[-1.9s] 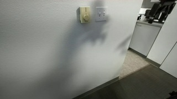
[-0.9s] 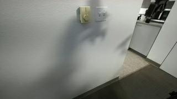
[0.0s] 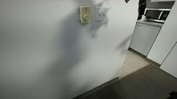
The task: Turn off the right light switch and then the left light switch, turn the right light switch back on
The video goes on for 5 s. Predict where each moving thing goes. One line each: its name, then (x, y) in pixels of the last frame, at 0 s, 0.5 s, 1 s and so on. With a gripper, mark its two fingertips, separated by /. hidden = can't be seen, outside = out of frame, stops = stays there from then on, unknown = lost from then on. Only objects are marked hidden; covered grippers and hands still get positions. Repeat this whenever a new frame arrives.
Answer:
gripper: (139, 12)/(139, 19) (138, 11)/(138, 18) (123, 12)/(123, 19) (116, 13)/(120, 20) (109, 10)/(113, 18) (106, 10)/(111, 18) (105, 8)/(110, 16) (104, 12)/(109, 20) (104, 12)/(109, 20) (104, 14)/(109, 21) (104, 15)/(109, 22)

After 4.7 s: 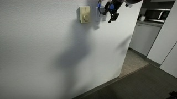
gripper: (104, 15)/(109, 22) (104, 15)/(109, 22) (104, 15)/(109, 22) (105, 15)/(109, 22) (105, 14)/(110, 22) (105, 11)/(110, 19) (105, 11)/(110, 18) (98, 12)/(104, 20) (95, 10)/(100, 19) (103, 11)/(107, 18) (104, 13)/(108, 21)

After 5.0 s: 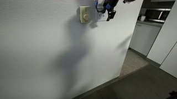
gripper: (104, 13)/(108, 21) (103, 13)/(108, 20) (103, 10)/(107, 18) (101, 13)/(106, 20) (101, 13)/(106, 20) (100, 15)/(105, 22) (100, 16)/(105, 22) (100, 16)/(105, 22) (103, 14)/(107, 20) stops

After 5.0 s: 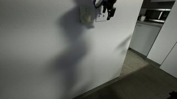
gripper: (104, 13)/(108, 19) (102, 10)/(106, 18) (104, 10)/(108, 17) (105, 14)/(110, 22) (104, 18)/(108, 26) (104, 16)/(108, 24) stops

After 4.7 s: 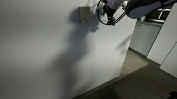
gripper: (103, 15)/(107, 24) (103, 15)/(107, 24) (103, 15)/(107, 24) (103, 15)/(107, 24) (103, 15)/(107, 24) (104, 14)/(108, 22) (106, 15)/(110, 23) (105, 18)/(110, 26) (105, 18)/(110, 26) (105, 17)/(110, 25) (105, 14)/(111, 22)

